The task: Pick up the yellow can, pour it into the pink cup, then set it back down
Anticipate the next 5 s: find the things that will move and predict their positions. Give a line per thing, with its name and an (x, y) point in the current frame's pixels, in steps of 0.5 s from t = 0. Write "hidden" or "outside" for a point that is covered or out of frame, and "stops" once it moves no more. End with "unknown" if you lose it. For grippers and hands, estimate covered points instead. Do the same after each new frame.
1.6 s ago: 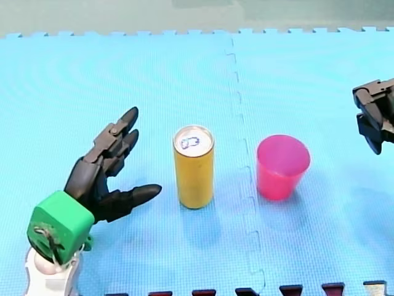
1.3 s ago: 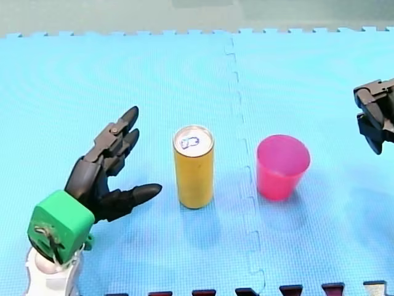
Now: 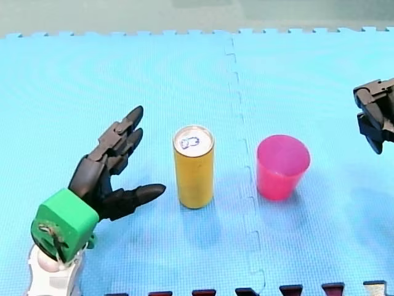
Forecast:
robot's left hand: (152, 154) (152, 153) (150, 153) (150, 153) (150, 152) (152, 152) (152, 152) (152, 152) (158, 151) (171, 143) (184, 152)

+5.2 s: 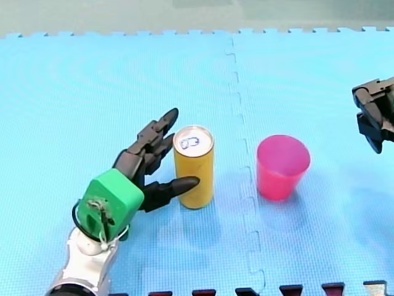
yellow can: (195, 167) (195, 167) (195, 167) (195, 167) (195, 167) (195, 167) (195, 167) (195, 167) (195, 167) (189, 158) (185, 157)
robot's left hand: (186, 153) (188, 154) (188, 155) (188, 157) (184, 159) (188, 161) (198, 162) (203, 159) (206, 159) (203, 153) (198, 152)

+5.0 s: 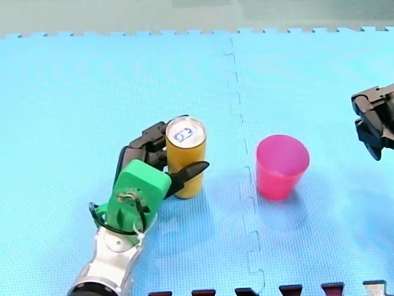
yellow can: (186, 157) (174, 148) (175, 128) (176, 112) (187, 113) (202, 113) (213, 112) (224, 111) (232, 107) (230, 111) (228, 114)
robot's left hand: (199, 152) (187, 140) (191, 105) (189, 106) (194, 108) (213, 109) (233, 115) (236, 110) (245, 106) (251, 110) (240, 118)
robot's right hand: (359, 143) (355, 143) (351, 143) (350, 145) (349, 146) (347, 146) (340, 146) stops

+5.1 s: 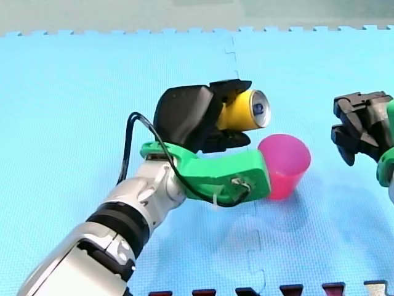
yellow can: (228, 115) (227, 116) (224, 117) (226, 118) (225, 116) (223, 108) (220, 97) (183, 107) (159, 125) (153, 133) (155, 132)
robot's left hand: (236, 118) (234, 124) (232, 126) (234, 128) (235, 126) (231, 121) (228, 103) (197, 104) (169, 121) (163, 125) (167, 121)
robot's right hand: (338, 143) (333, 143) (332, 145) (333, 144) (337, 145) (337, 139) (343, 141) (344, 146) (346, 146) (352, 147) (354, 147)

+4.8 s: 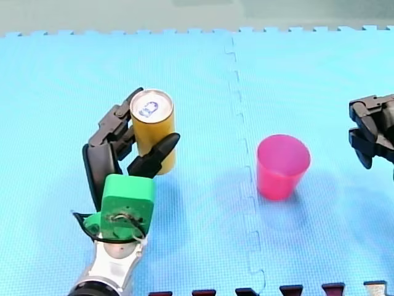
yellow can: (154, 131) (156, 133) (159, 136) (161, 147) (168, 152) (175, 152) (177, 151) (181, 152) (180, 153) (178, 153) (176, 154)
robot's left hand: (166, 123) (171, 122) (173, 126) (173, 140) (182, 144) (188, 142) (193, 140) (197, 142) (196, 147) (181, 144) (173, 142)
robot's right hand: (353, 147) (356, 148) (359, 148) (361, 148) (366, 146) (367, 144) (369, 143) (369, 143) (368, 143) stops

